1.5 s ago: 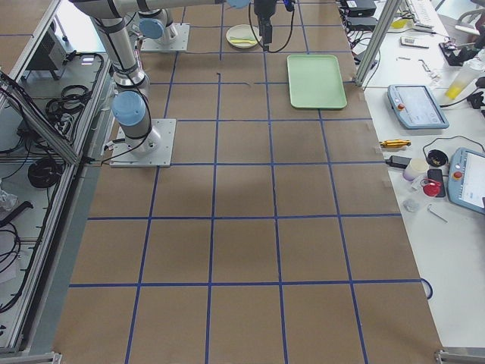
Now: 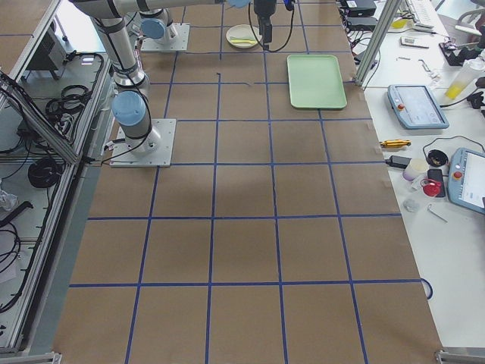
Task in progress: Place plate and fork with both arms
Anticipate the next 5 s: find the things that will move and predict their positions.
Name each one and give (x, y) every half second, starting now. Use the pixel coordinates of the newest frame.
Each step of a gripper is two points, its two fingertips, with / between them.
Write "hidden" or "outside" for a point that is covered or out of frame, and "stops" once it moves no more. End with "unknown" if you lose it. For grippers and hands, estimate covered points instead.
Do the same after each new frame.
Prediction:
round cream plate: (243, 36) (243, 36) (243, 36) (243, 35) (243, 35) (243, 34) (251, 30) (261, 28) (282, 36) (303, 44) (312, 59)
yellow plastic fork: (243, 41) (243, 41) (243, 41) (243, 41) (243, 40) (243, 40) (251, 36) (261, 34) (281, 42) (301, 51) (310, 66)
pale green spoon: (242, 37) (242, 37) (242, 37) (242, 37) (241, 36) (242, 35) (249, 31) (259, 30) (280, 37) (300, 45) (309, 61)
robot's left gripper: outside outside/(252, 4) (244, 14)/(245, 21) (240, 22)/(240, 27) (239, 26)/(239, 26) (240, 24)/(241, 24) (246, 19)/(246, 19) (256, 16)/(257, 17) (276, 23)/(277, 23) (298, 34)/(298, 35) (312, 52)/(312, 53)

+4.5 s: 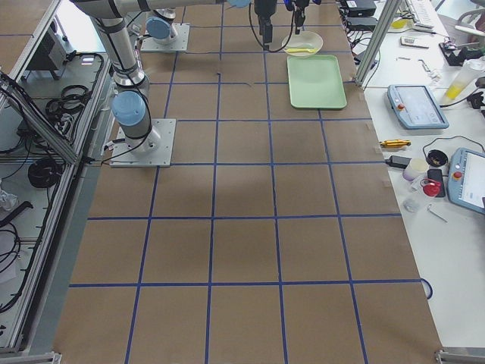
round cream plate: (302, 43) (311, 59) (319, 73) (320, 75) stops
yellow plastic fork: (301, 50) (310, 66) (318, 80) (319, 81) stops
pale green spoon: (300, 45) (308, 60) (316, 74) stops
robot's left gripper: (297, 34)/(297, 34) (311, 52)/(312, 52) (313, 61)/(313, 61) (315, 64)/(316, 65) (309, 49)/(313, 53) (285, 16)/(288, 23) outside/(270, 1) outside outside stops
robot's right gripper: (263, 36)/(266, 50) (263, 36)/(266, 50) (262, 36)/(266, 51) (262, 36)/(266, 51) (263, 36)/(266, 50) (263, 36)/(266, 50) (262, 36)/(266, 51) (263, 36)/(266, 50) (269, 38)/(273, 52) (291, 48)/(296, 61) (310, 61)/(314, 73)

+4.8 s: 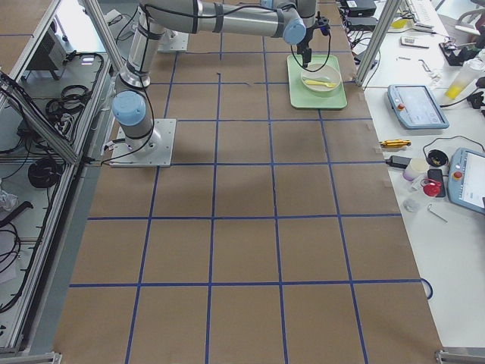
robot's right gripper: (300, 55)/(305, 68) (318, 63)/(320, 76) (320, 69)/(322, 80) (317, 73)/(318, 81) (314, 77)/(316, 84) (313, 80)/(314, 84) (313, 79)/(314, 84) (313, 81)/(313, 84) (312, 82)/(313, 83) (312, 79)/(312, 80) (314, 87)/(314, 88)

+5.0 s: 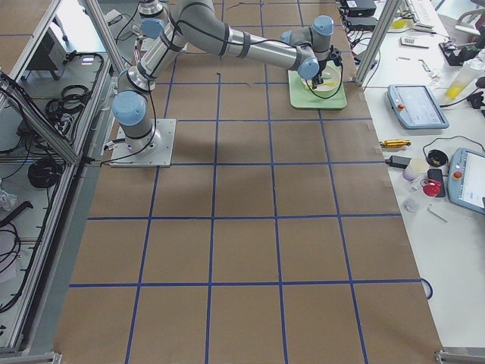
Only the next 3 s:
yellow plastic fork: (320, 83) (319, 89) (319, 95) stops
robot's right gripper: (314, 88)/(315, 89) (313, 97)/(314, 98) (313, 98)/(313, 99) (311, 93)/(314, 103) (310, 86)/(316, 99) (295, 78)/(302, 92) (272, 60)/(277, 74)

